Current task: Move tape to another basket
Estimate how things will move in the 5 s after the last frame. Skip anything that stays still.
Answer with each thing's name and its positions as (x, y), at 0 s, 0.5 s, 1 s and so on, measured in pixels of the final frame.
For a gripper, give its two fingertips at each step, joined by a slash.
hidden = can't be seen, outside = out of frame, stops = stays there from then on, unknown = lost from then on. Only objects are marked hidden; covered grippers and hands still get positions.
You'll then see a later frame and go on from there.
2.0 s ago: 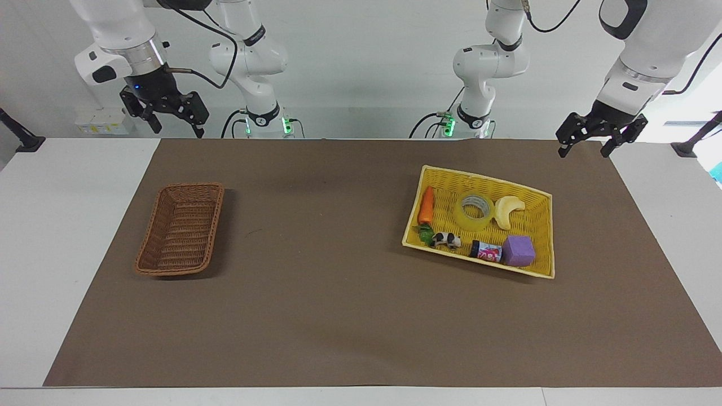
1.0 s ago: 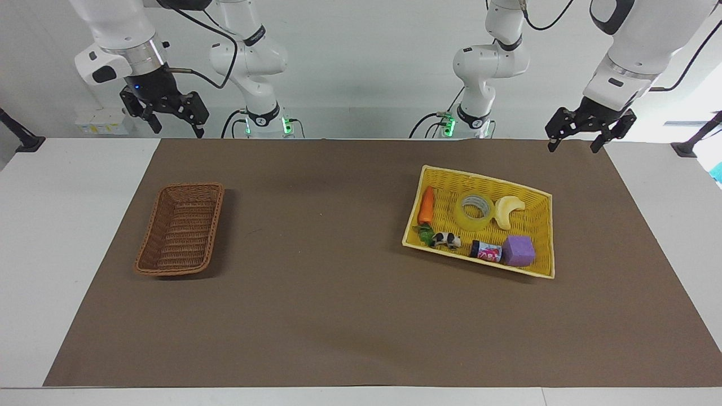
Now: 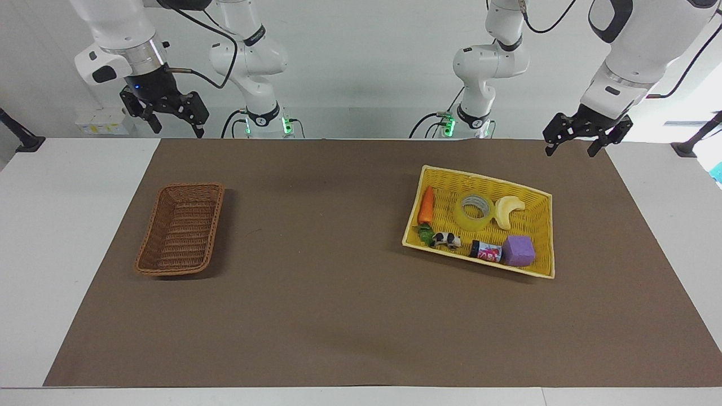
yellow tape roll: (474, 211) (474, 211) (474, 211) (474, 211) (472, 212) (472, 202) (486, 190) (496, 183) (472, 184) (417, 175) (368, 162)
robot's left gripper: (551, 153)/(590, 153) (537, 171)/(574, 172) (501, 192)/(531, 195) (476, 206)/(498, 209) (476, 210)/(488, 211) (482, 206)/(489, 207) (502, 190)/(509, 191) (507, 185)/(515, 186) (460, 184)/(468, 184) (400, 172)/(408, 172) (365, 162)/(373, 164)
robot's right gripper: (160, 130)/(199, 134) (160, 130)/(199, 134) (160, 130)/(199, 134) (160, 130)/(199, 134) (160, 130)/(199, 134) (160, 130)/(199, 134) (162, 132)/(203, 135) (183, 147)/(223, 143) (235, 163)/(269, 153) (279, 159)/(308, 144) (303, 164)/(327, 147)

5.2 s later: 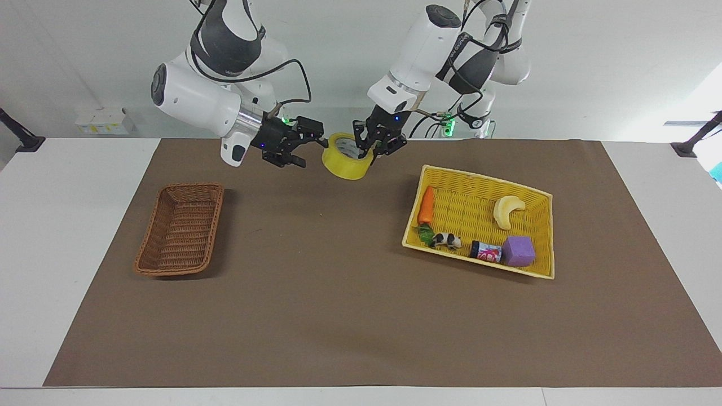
yellow tape roll: (347, 156) (335, 154) (322, 153) (317, 156) (307, 167) (297, 168) (227, 178) (180, 199) (164, 227) (166, 228) (177, 228)
robot's left gripper: (359, 161)/(366, 163) (344, 159)/(352, 162) (336, 159)/(344, 161) (329, 155)/(344, 161) (329, 145)/(361, 154) (385, 176)/(415, 176) (448, 202)/(475, 196) (486, 205)/(518, 204) (528, 173)/(564, 177) (550, 156)/(589, 160) (548, 155)/(586, 157)
robot's right gripper: (307, 163)/(330, 145) (313, 161)/(333, 143) (312, 163)/(329, 147) (321, 159)/(327, 153) (321, 158)/(321, 158) (301, 163)/(301, 163) (222, 174)/(222, 174) (183, 199)/(183, 199) (177, 223)/(177, 223) (178, 224)/(178, 224) (175, 225)/(191, 221)

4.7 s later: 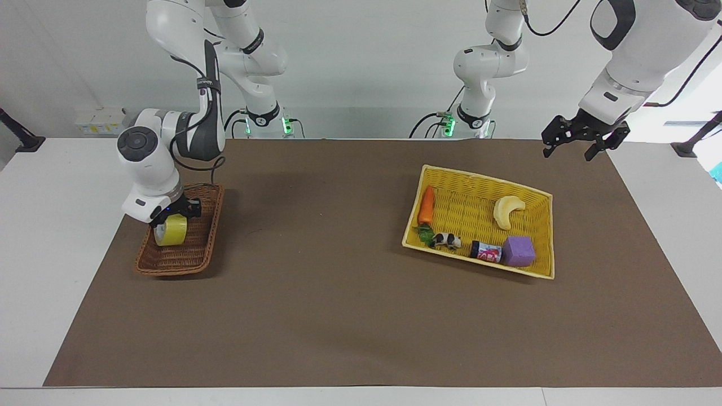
yellow tape roll: (170, 229) (183, 226) (193, 222) stops
robot's right gripper: (180, 224)/(181, 224) (169, 226)/(195, 219) (173, 220)/(207, 214) (184, 208)/(220, 207) (207, 195)/(242, 197) (200, 175)/(236, 178) (173, 146)/(211, 149) (144, 136)/(183, 138) (145, 137)/(184, 140) (149, 137)/(188, 140) (158, 138)/(199, 140)

